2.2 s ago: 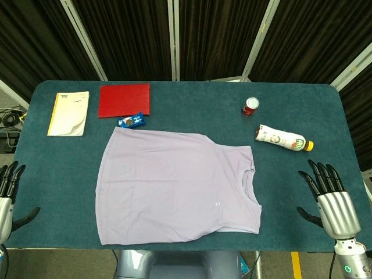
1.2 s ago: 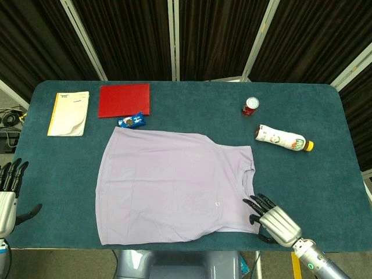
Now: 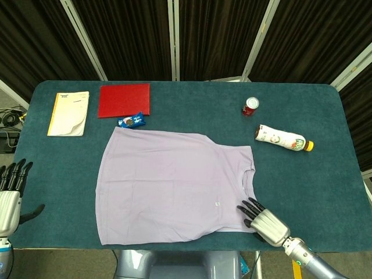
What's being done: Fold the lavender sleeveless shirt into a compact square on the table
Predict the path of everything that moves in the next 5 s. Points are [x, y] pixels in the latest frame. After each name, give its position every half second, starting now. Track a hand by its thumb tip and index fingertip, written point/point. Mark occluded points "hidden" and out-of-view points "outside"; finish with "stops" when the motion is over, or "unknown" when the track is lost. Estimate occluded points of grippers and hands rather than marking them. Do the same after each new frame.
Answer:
left robot hand: [44, 205]/[32, 163] [45, 205]/[34, 163] [51, 209]/[43, 166] [69, 219]/[70, 180] [80, 225]/[85, 200] [92, 233]/[94, 222] [98, 242]/[100, 235] [101, 246]/[104, 239] [103, 243]/[106, 239] [102, 243]/[105, 240] [95, 250]/[99, 247]
right robot hand: [253, 233]/[249, 227] [252, 229]/[249, 226] [251, 228]/[250, 225] [248, 225]/[247, 222] [248, 223]/[247, 220] [249, 223]/[248, 220] [249, 223]/[248, 220] [249, 223]/[248, 220] [249, 223]/[248, 220] [250, 223]/[249, 221] [253, 232]/[252, 229]

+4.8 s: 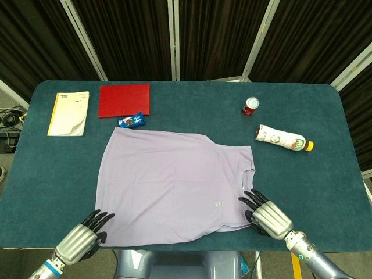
lavender sleeveless shirt: [172, 187] [170, 198] [167, 210] [166, 213] [166, 208] [166, 196] [165, 190] [165, 186] [167, 183] stops
left robot hand: [99, 246]/[103, 242] [89, 257]/[92, 253] [82, 270]/[85, 267] [80, 269]/[84, 265] [82, 247]/[85, 244] [81, 215]/[84, 211] [81, 191]/[84, 187] [87, 177]/[90, 173] [92, 167]/[94, 162] [98, 166]/[104, 147] [95, 165]/[101, 131]
right robot hand: [251, 224]/[250, 222] [256, 243]/[255, 240] [251, 261]/[249, 258] [249, 261]/[247, 258] [247, 242]/[245, 239] [246, 213]/[244, 210] [247, 193]/[246, 190] [247, 181]/[246, 177] [247, 171]/[246, 167] [250, 172]/[246, 164] [253, 179]/[246, 148]

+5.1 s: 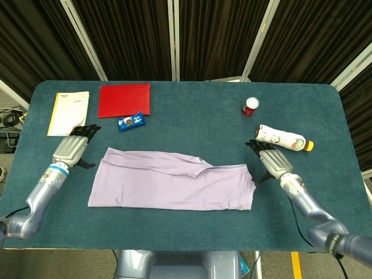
left robot hand: [94, 165]/[100, 128] [102, 178]/[111, 144] [134, 169]/[140, 156] [162, 175]/[169, 165] [170, 176]/[176, 168] [175, 173]/[178, 169] [175, 163]/[177, 159] [172, 159]/[179, 143] [157, 163]/[169, 135] [133, 166]/[141, 148] [125, 165]/[130, 153]
right robot hand: [253, 180]/[246, 144] [272, 195]/[270, 154] [284, 204]/[285, 162] [287, 201]/[289, 161] [288, 201]/[291, 160] [289, 201]/[293, 159] [289, 201]/[292, 160] [287, 201]/[290, 162] [286, 202]/[287, 164] [283, 204]/[284, 167] [283, 204]/[283, 168]

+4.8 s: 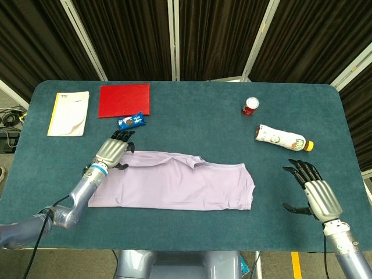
left robot hand: [127, 166]/[133, 152] [122, 165]/[126, 154] [118, 166]/[122, 155] [117, 165]/[120, 156] [116, 157]/[118, 153] [114, 152]/[116, 144] [114, 156]/[119, 128] [100, 170]/[107, 148] [87, 183]/[94, 168] [86, 188]/[92, 174] [93, 186]/[101, 175]

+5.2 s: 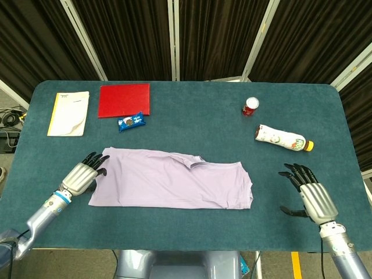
lavender sleeveless shirt: [167, 180] [168, 180] [169, 180] [169, 180] [169, 180] [167, 181] [149, 181] [117, 181] [104, 180] [118, 181] [129, 180]
left robot hand: [95, 186]/[105, 175] [98, 184]/[107, 174] [103, 183]/[110, 176] [104, 181]/[110, 176] [106, 181]/[110, 178] [100, 180]/[106, 178] [76, 181]/[82, 176] [39, 183]/[46, 171] [30, 176]/[36, 165] [78, 168]/[84, 163] [122, 171]/[127, 168]

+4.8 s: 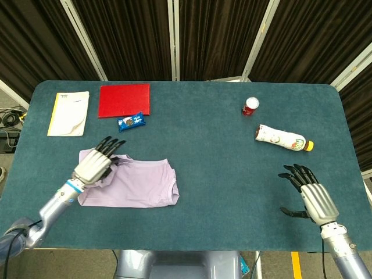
lavender sleeveless shirt: [127, 180] [133, 180] [135, 180] stops
left robot hand: [111, 169]/[116, 165] [138, 174]/[142, 172] [153, 181]/[158, 179] [160, 187]/[174, 170] [153, 193]/[169, 174] [141, 203]/[149, 192] [145, 205]/[151, 198] [149, 203]/[153, 200] [158, 206]/[163, 196] [165, 212]/[176, 184] [159, 200]/[174, 171]

